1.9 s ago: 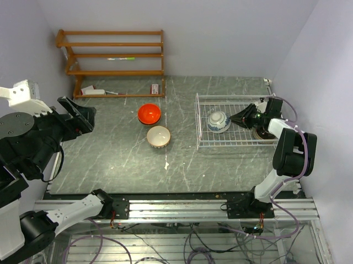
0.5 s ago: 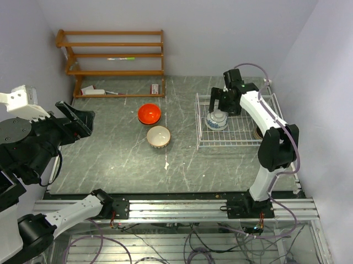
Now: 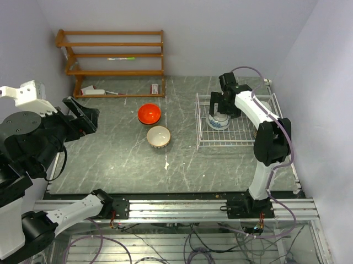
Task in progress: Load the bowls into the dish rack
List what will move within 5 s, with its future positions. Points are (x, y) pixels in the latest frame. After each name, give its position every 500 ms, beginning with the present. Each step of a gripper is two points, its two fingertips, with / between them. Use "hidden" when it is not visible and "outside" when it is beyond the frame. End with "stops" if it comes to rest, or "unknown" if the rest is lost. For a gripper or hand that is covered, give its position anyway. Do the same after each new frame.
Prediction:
blue and white floral bowl: (218, 119) (230, 119) (237, 120) (238, 120) (238, 120) (237, 118) (236, 114) stops
robot's left gripper: (73, 115)/(98, 108) (72, 119)/(97, 113) (71, 121)/(97, 116) (75, 121)/(101, 116) (75, 121)/(101, 117) (75, 121)/(101, 116) (75, 121)/(101, 116) (78, 119)/(105, 115) (70, 112)/(97, 106) (55, 118)/(81, 109) (55, 121)/(80, 111)
robot's right gripper: (213, 115)/(230, 117) (223, 111)/(241, 114) (232, 110)/(249, 113) (231, 108)/(248, 113) (228, 117)/(245, 121) (227, 117)/(244, 122) (229, 109)/(246, 115) (229, 108)/(246, 114) (184, 97)/(203, 97) (143, 144)/(155, 137) (151, 147)/(154, 146)

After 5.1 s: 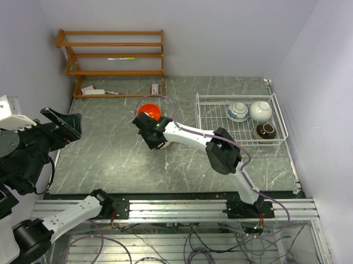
white bowl with dark stripes: (160, 138) (171, 118) (192, 108) (214, 115) (208, 122) (209, 127) (213, 130) (219, 133) (220, 134) stops
robot's left gripper: (54, 121)/(79, 112) (51, 123)/(76, 113) (63, 120)/(88, 112) (77, 113)/(103, 107) (77, 110)/(103, 104) (76, 110)/(102, 104) (81, 108)/(107, 102) (84, 106)/(111, 101) (83, 107)/(108, 101) (79, 108)/(105, 103) (81, 111)/(107, 106)
robot's right gripper: (152, 146)/(154, 146) (145, 140)/(145, 140) (191, 100)/(191, 100) (211, 112)/(211, 112) (208, 117)/(208, 117) (210, 119)/(210, 119) (216, 123)/(216, 123) (225, 123)/(225, 126) (228, 123)/(229, 127) (233, 119)/(236, 123) (212, 120)/(228, 123)

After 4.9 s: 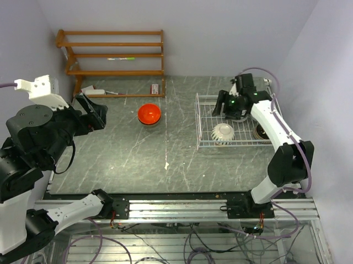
white bowl with dark stripes: (223, 134) (223, 134) (224, 133) (235, 131) (243, 130) stops
robot's left gripper: (81, 110)/(107, 105) (81, 113)/(106, 107) (85, 115)/(109, 110) (81, 120)/(105, 115) (81, 120)/(106, 116) (82, 119)/(107, 114) (77, 119)/(101, 113) (79, 125)/(103, 119) stops
robot's right gripper: (214, 115)/(225, 118) (214, 128)/(233, 128) (217, 134)/(235, 133) (229, 134)/(248, 137) (235, 130)/(254, 134) (211, 106)/(230, 108) (146, 118)/(162, 114) (138, 120)/(151, 115) (136, 119)/(146, 115) (140, 122)/(146, 119) (142, 116)/(143, 116)

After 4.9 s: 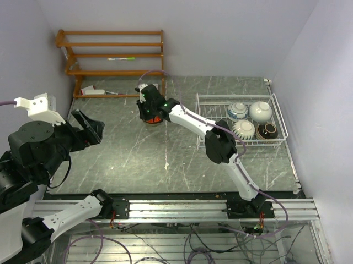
orange bowl: (153, 113) (156, 109) (186, 98) (208, 113) (211, 125) (212, 128) (214, 129) (213, 130) (212, 130) (215, 131) (219, 134)
robot's left gripper: (79, 127)/(103, 121) (81, 126)/(105, 120) (78, 126)/(103, 121) (79, 124)/(103, 119) (79, 123)/(104, 117) (85, 120)/(109, 115) (86, 118)/(111, 114) (91, 115)/(116, 111) (91, 115)/(116, 111) (92, 114)/(118, 111) (94, 112)/(120, 109)
robot's right gripper: (141, 117)/(142, 117) (145, 113)/(146, 113) (165, 95)/(165, 95) (208, 105)/(208, 106) (211, 117)/(211, 117) (212, 119)/(212, 119) (215, 120)/(215, 121) (215, 120)/(215, 120) (212, 122)/(212, 122) (216, 120)/(216, 123) (222, 120)/(223, 124)

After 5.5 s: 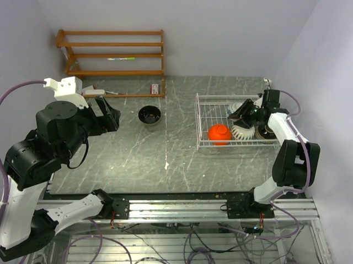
tan bowl with black interior: (149, 116) (149, 116) (149, 116) (149, 116) (149, 116) (149, 116) (150, 116) (153, 116) (156, 113) (161, 107) (202, 94)
robot's left gripper: (95, 113)/(120, 110) (97, 113)/(122, 110) (98, 113)/(123, 110) (89, 114)/(114, 109) (76, 120)/(100, 114) stops
robot's right gripper: (229, 117)/(233, 122) (226, 117)/(233, 121) (219, 127)/(230, 129) (170, 106)/(181, 103) (145, 121)/(154, 116) (140, 123)/(147, 119) (142, 123)/(146, 121) (144, 122)/(144, 122) (148, 115)/(148, 115) (156, 104)/(156, 104) (202, 85)/(202, 85)

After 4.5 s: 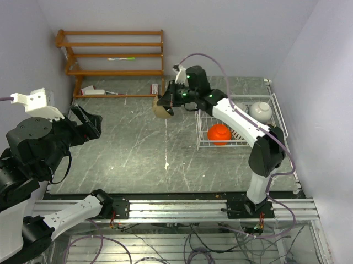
tan bowl with black interior: (163, 107) (206, 93) (210, 107) (207, 110) (207, 109) (209, 108) (212, 108) (215, 109) stops
robot's left gripper: (76, 121)/(101, 114) (77, 120)/(102, 114) (80, 116)/(105, 111) (84, 114)/(109, 109) (85, 111)/(111, 107) (87, 111)/(112, 107) (89, 112)/(114, 108) (88, 113)/(113, 109) (89, 114)/(114, 110) (90, 113)/(115, 109) (92, 112)/(117, 108)
robot's right gripper: (158, 103)/(158, 103) (205, 86)/(205, 86) (213, 100)/(213, 100) (211, 103)/(211, 103) (212, 101)/(212, 101) (215, 101)/(215, 101) (221, 103)/(221, 104) (224, 109)/(224, 111) (224, 113)/(225, 115) (226, 99)/(232, 105) (219, 102)/(227, 108)

